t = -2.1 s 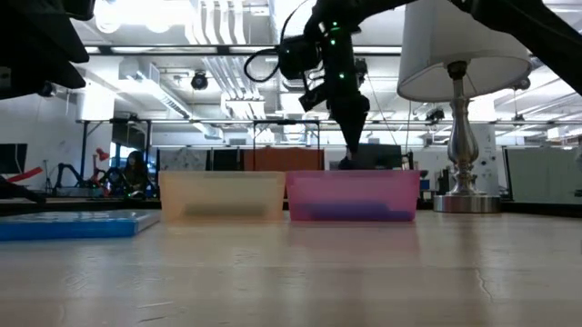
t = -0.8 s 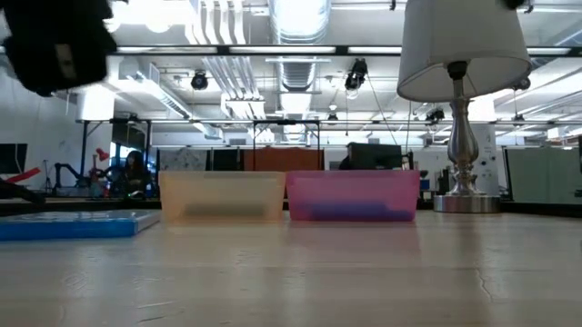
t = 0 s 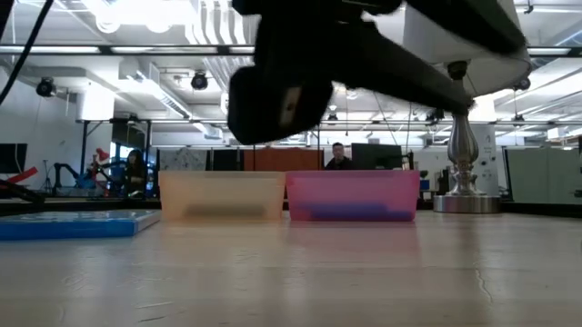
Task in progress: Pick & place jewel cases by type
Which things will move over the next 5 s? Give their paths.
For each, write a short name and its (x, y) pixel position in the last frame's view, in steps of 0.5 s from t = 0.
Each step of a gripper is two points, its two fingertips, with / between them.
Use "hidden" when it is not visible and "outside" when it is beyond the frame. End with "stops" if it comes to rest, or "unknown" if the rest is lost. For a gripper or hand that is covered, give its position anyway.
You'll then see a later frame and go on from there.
clear CD jewel case with black tray: hidden hidden (559, 271) (537, 271) (517, 269) (514, 245) (512, 200) (511, 176) (507, 186) (387, 107) (292, 62)
robot's left gripper: outside outside outside (527, 231)/(580, 212) (497, 206)/(541, 187) (430, 269)/(468, 260) (422, 275)/(459, 267) (418, 279)/(457, 273) (347, 206)/(369, 198) (226, 29)/(233, 14) outside
robot's right gripper: outside outside outside outside outside outside outside outside/(527, 21) outside (470, 56)/(474, 61) (302, 40)/(303, 42)

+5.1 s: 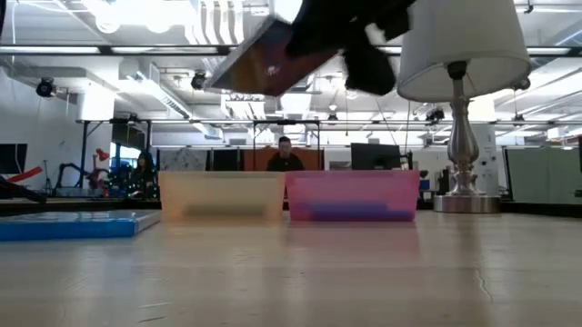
clear CD jewel case with black tray: (276, 56) (263, 89) (250, 122) (236, 148) (232, 167) (227, 198) (226, 205) stops
robot's left gripper: outside outside outside outside outside outside outside (47, 41)/(47, 38) (14, 108)/(14, 108) (88, 166)/(88, 166) (47, 217)/(47, 217)
robot's right gripper: (289, 54)/(290, 56) (233, 113)/(234, 116) (245, 120)/(247, 122) (242, 137)/(245, 141) (221, 140)/(232, 156) (204, 144)/(222, 160) (145, 74)/(183, 107) (152, 88)/(182, 123) (175, 110)/(175, 110) (84, 72)/(85, 74) (50, 198)/(52, 199)

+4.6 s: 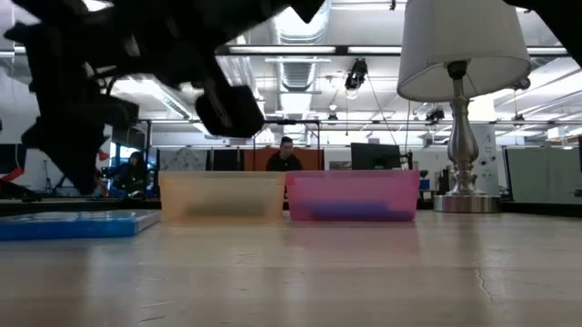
translucent blue disc case: (73, 224) (73, 229) (84, 232) (84, 232) (86, 233) (90, 221) (96, 191) (106, 154) (111, 136) (105, 133) (95, 129)
robot's left gripper: (88, 180)/(88, 180) (39, 218)/(39, 218) (35, 167)/(35, 167) (70, 183)/(70, 183) (45, 231)/(45, 231) (55, 226)/(55, 226) (86, 118)/(86, 118) (138, 10)/(138, 10) (140, 46)/(143, 26) (159, 40)/(165, 2) (141, 54)/(152, 20)
robot's right gripper: (62, 79)/(63, 80) (57, 219)/(58, 220) (162, 233)/(163, 234) (115, 209)/(117, 210) (123, 233)/(124, 234) (133, 249)/(135, 250) (159, 274)/(161, 275) (163, 277)/(165, 278) (163, 278)/(164, 279) (147, 267)/(149, 268) (133, 252)/(135, 253)

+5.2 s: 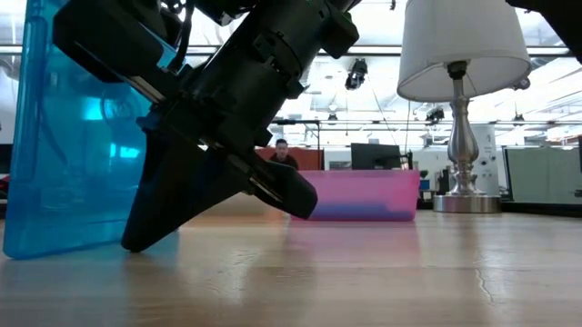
translucent blue disc case: (95, 129) (95, 129) (83, 129) (80, 148) (116, 133) (162, 109) (239, 102) (324, 100) (329, 139) (342, 150) (347, 158)
robot's left gripper: (149, 47)/(159, 13) (150, 43)/(161, 8) (145, 50)/(157, 16) (117, 70)/(131, 38) (90, 79)/(93, 72) (128, 78)/(129, 78) (245, 52)/(245, 52) (302, 64)/(302, 64) (316, 113)/(316, 113) (322, 119)/(322, 118) (333, 120)/(334, 114)
robot's right gripper: (133, 252)/(134, 252) (133, 250)/(134, 251) (127, 243)/(129, 244) (128, 242)/(129, 243) (128, 240)/(129, 241) (274, 203)/(276, 203) (476, 182)/(477, 183) (468, 186)/(469, 187) (476, 185)/(477, 186) (479, 189)/(480, 189) (478, 219)/(479, 220)

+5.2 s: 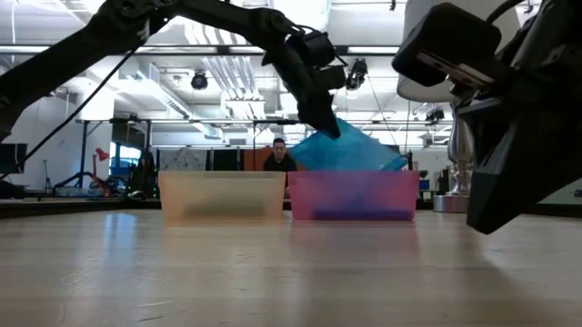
translucent blue disc case: (347, 162) (340, 170) (336, 185) (337, 185) (340, 186) (347, 189) (347, 189) (348, 191) (353, 202) stops
robot's left gripper: (333, 123)/(336, 120) (331, 126)/(334, 126) (335, 122)/(339, 125) (267, 136)/(272, 140) (273, 166)/(280, 167) (307, 145)/(316, 144) (339, 126)/(349, 123) (332, 150)/(344, 145) (326, 144)/(337, 138) (297, 32)/(304, 18) outside
robot's right gripper: (476, 229)/(478, 230) (479, 237)/(481, 238) (478, 243)/(479, 244) (480, 246)/(481, 247) (479, 248)/(481, 248) (480, 248)/(481, 249) (480, 248)/(482, 249) (478, 246)/(479, 247) (475, 246)/(476, 246) (388, 196)/(389, 197) (415, 81)/(415, 81)

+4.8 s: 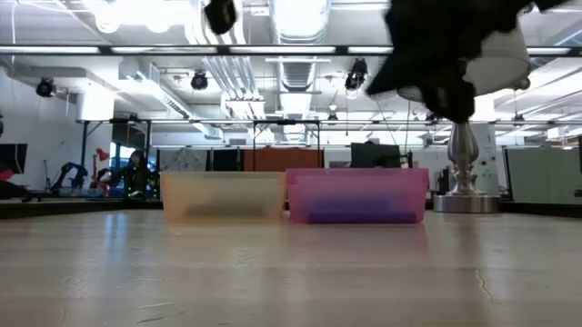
robot's left gripper: outside outside outside outside outside outside outside outside outside outside (91, 33)/(55, 11)
robot's right gripper: (359, 85)/(359, 85) (433, 13)/(433, 13) outside (465, 15)/(465, 15) (464, 43)/(464, 43) (471, 77)/(471, 77) (471, 67)/(471, 67) (471, 67)/(471, 67) (470, 71)/(470, 71) stops

